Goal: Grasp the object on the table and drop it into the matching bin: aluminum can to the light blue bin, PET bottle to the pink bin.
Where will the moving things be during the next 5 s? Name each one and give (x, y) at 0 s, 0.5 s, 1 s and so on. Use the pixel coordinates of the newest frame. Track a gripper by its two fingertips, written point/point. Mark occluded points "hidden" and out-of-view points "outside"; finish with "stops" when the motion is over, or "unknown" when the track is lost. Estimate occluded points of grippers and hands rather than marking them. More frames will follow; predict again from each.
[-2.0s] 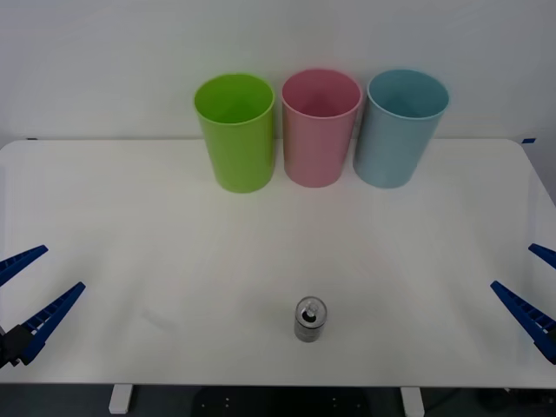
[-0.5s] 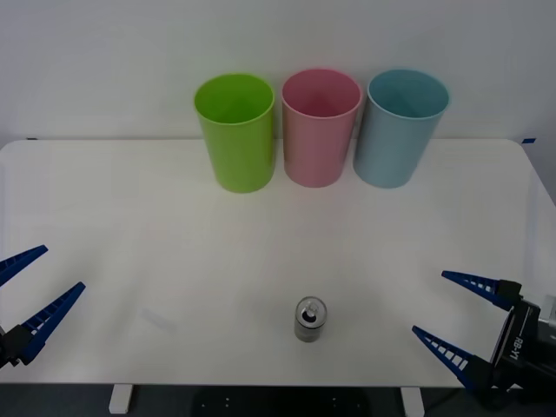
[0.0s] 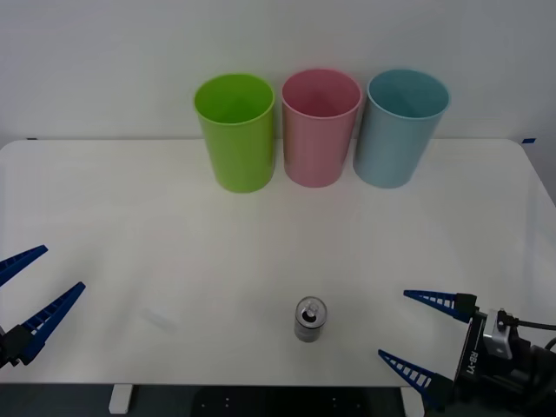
aluminum can: (310, 319) (310, 319) (310, 319) (310, 319) (310, 318) (310, 315) (310, 312) (319, 302) (339, 280) (367, 246) (406, 200)
robot's right gripper: (384, 350)/(407, 295) (346, 346)/(373, 295) (321, 339)/(347, 292) (301, 338)/(326, 290) (286, 335)/(311, 287) (286, 332)/(309, 287) (295, 312)/(300, 303) (301, 302)/(303, 299) (321, 278)/(323, 275) (348, 241)/(350, 239) (385, 193)/(387, 192)

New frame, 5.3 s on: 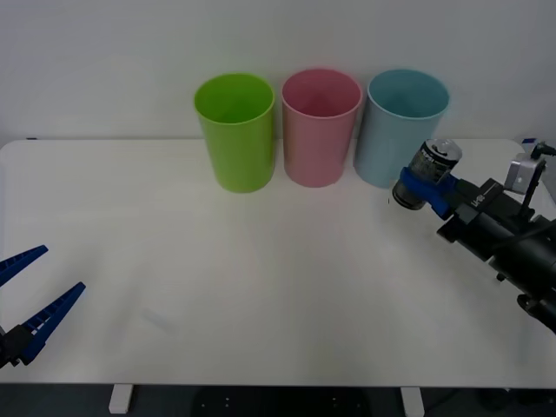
aluminum can: (427, 175) (442, 125) (454, 78) (442, 59) (429, 51) (425, 50) hidden hidden hidden hidden hidden
robot's right gripper: (406, 163)/(409, 162) (435, 103)/(438, 102) (435, 69)/(438, 68) (426, 52)/(429, 51) (414, 47)/(417, 46) (408, 47)/(422, 43) (389, 52)/(435, 37) (388, 71)/(434, 50) (394, 126)/(435, 93) (404, 179)/(443, 136) (410, 231)/(445, 183)

